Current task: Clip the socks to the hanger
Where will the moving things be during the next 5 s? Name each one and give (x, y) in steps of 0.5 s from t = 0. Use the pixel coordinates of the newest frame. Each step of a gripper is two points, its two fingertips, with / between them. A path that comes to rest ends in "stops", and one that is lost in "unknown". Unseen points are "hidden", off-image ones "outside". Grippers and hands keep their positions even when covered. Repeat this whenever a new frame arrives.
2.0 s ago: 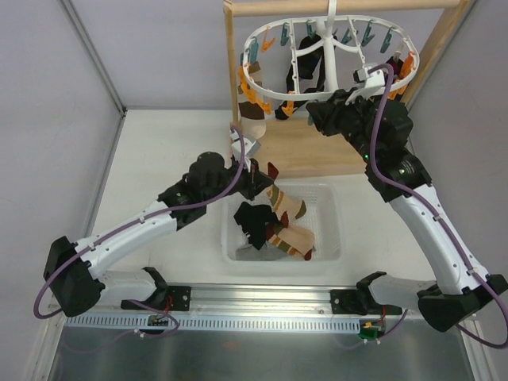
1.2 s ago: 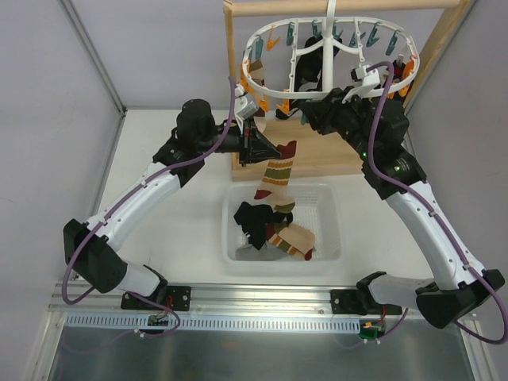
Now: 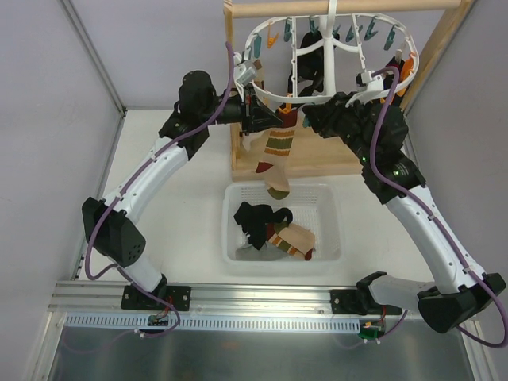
tan striped sock with red cuff: (279, 153) (283, 154) (288, 157) (292, 160) (295, 161) stops
robot's left gripper: (283, 120)/(283, 121) (288, 123)/(288, 124) (300, 132)/(300, 133) (301, 130)/(302, 130) (306, 134)/(306, 134) (309, 135)/(310, 136) (310, 136)/(311, 136) (309, 138)/(309, 139) (305, 133)/(306, 134) (307, 132)/(308, 133) (306, 136)/(307, 137)
robot's right gripper: (305, 107)/(310, 107) (311, 105)/(315, 106) (312, 105)/(317, 106) (314, 106)/(319, 107) stops

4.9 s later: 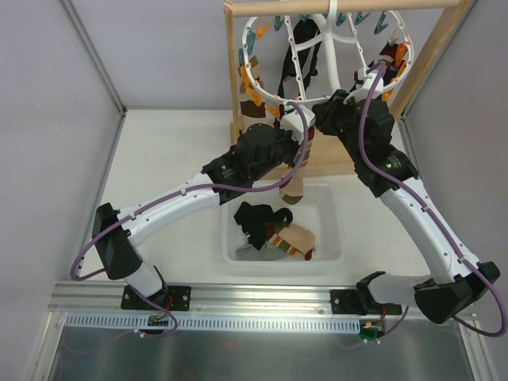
tan striped sock with red cuff: (297, 164) (298, 162) (296, 159) (295, 156) (302, 154) (301, 151) (292, 150) (288, 149) (289, 149) (294, 148) (304, 145)
robot's left gripper: (306, 137)/(307, 137) (307, 135)/(308, 135) (309, 125)/(310, 126) (308, 123)/(309, 124) (307, 122)/(308, 123) (299, 121)/(300, 121) (288, 122)/(289, 123) (286, 122)/(287, 122) (284, 121)/(285, 121) (283, 121)/(284, 122) (266, 123)/(288, 138)
robot's right gripper: (316, 106)/(321, 107) (316, 106)/(321, 107) (316, 106)/(321, 107) (315, 107)/(321, 107) (306, 108)/(332, 112) (323, 118)/(356, 121) (326, 127)/(359, 122) (320, 113)/(348, 106) (322, 105)/(343, 100) (328, 102)/(335, 100) (329, 101)/(337, 99)

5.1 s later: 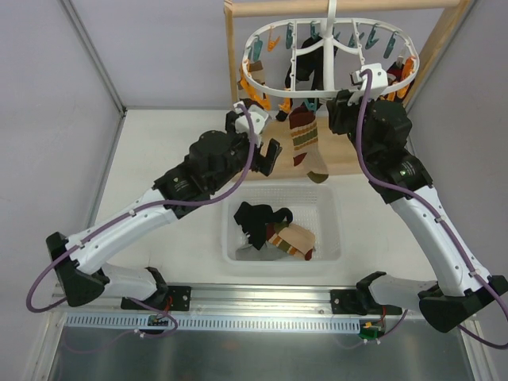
tan striped sock with red cuff: (291, 239) (291, 239) (291, 239) (291, 239) (292, 239) (290, 228) (283, 197) (272, 211) (283, 213) (275, 210) (266, 215)
robot's left gripper: (256, 129)/(281, 147) (253, 212)/(269, 230) (292, 238)/(305, 257) (310, 235)/(323, 251) (305, 238)/(316, 249) (306, 237)/(307, 237) (277, 185)/(278, 185) (270, 204)/(271, 205) (291, 207)/(292, 208) (270, 195)/(271, 196) (246, 196)/(246, 196)
robot's right gripper: (330, 101)/(337, 100) (329, 104)/(336, 103) (329, 107)/(337, 106) (337, 109)/(345, 108) (337, 110)/(344, 109) (334, 111)/(341, 110) (334, 111)/(341, 110) (333, 112)/(340, 111) (332, 112)/(339, 111) (329, 113)/(336, 112) (327, 113)/(334, 112)

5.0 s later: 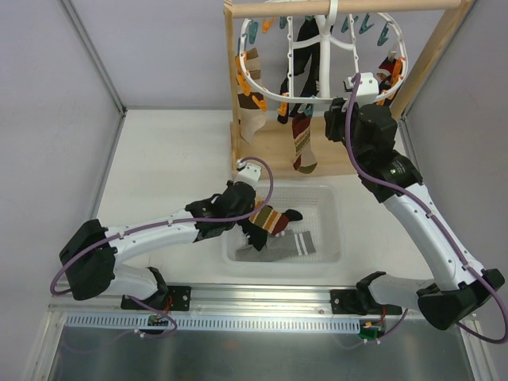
tan striped sock with red cuff: (265, 215) (263, 215) (261, 212) (261, 212) (260, 212) (265, 210) (267, 214) (267, 214) (267, 213) (270, 210) (276, 204)
robot's left gripper: (245, 197)/(246, 197) (241, 192)/(267, 205) (263, 216)/(283, 230) (271, 218)/(289, 230) (275, 220)/(276, 221) (279, 211)/(284, 213) (282, 215)/(286, 217) (286, 221)/(297, 233) (284, 220)/(291, 234) (288, 218)/(289, 219) (292, 197)/(292, 197)

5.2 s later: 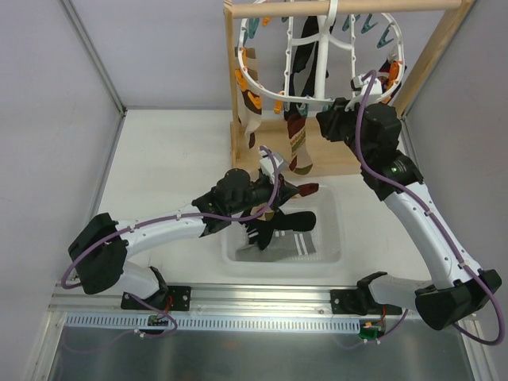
tan striped sock with red cuff: (279, 201) (299, 178) (302, 168) (299, 163) (299, 161) (303, 164) stops
robot's left gripper: (298, 188)/(299, 188) (308, 150)/(309, 151) (304, 142)/(305, 142) (303, 135)/(304, 135) (307, 135)/(308, 136) (309, 137)/(310, 137) (311, 138)/(312, 138) stops
robot's right gripper: (319, 115)/(325, 114) (318, 115)/(324, 115) (320, 117)/(326, 116) (325, 115)/(331, 115) (328, 114)/(334, 115) stops

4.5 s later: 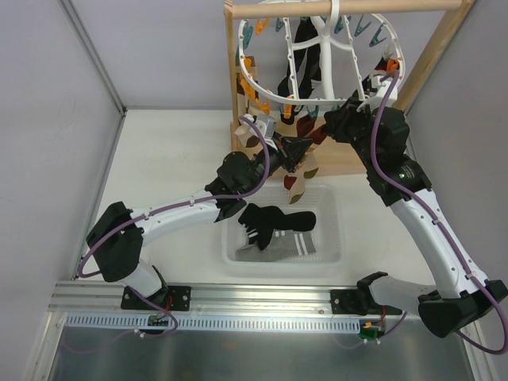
tan striped sock with red cuff: (302, 164) (306, 164) (306, 163) (305, 161) (304, 160) (309, 162) (311, 162) (311, 162) (314, 161) stops
robot's left gripper: (311, 138)/(312, 139) (313, 139)/(314, 140) (314, 137)/(315, 137) (313, 133)/(313, 134) (313, 135)/(314, 136) (319, 140)/(319, 140) (319, 139)/(319, 139) (321, 136)/(322, 136) stops
robot's right gripper: (329, 113)/(335, 114) (329, 113)/(335, 114) (329, 113)/(335, 114) (330, 113)/(336, 114) (331, 113)/(337, 114) (331, 113)/(337, 114) (332, 113)/(338, 114) (332, 113)/(338, 114) (331, 113)/(337, 114) (326, 117)/(344, 119) (328, 118)/(360, 122)

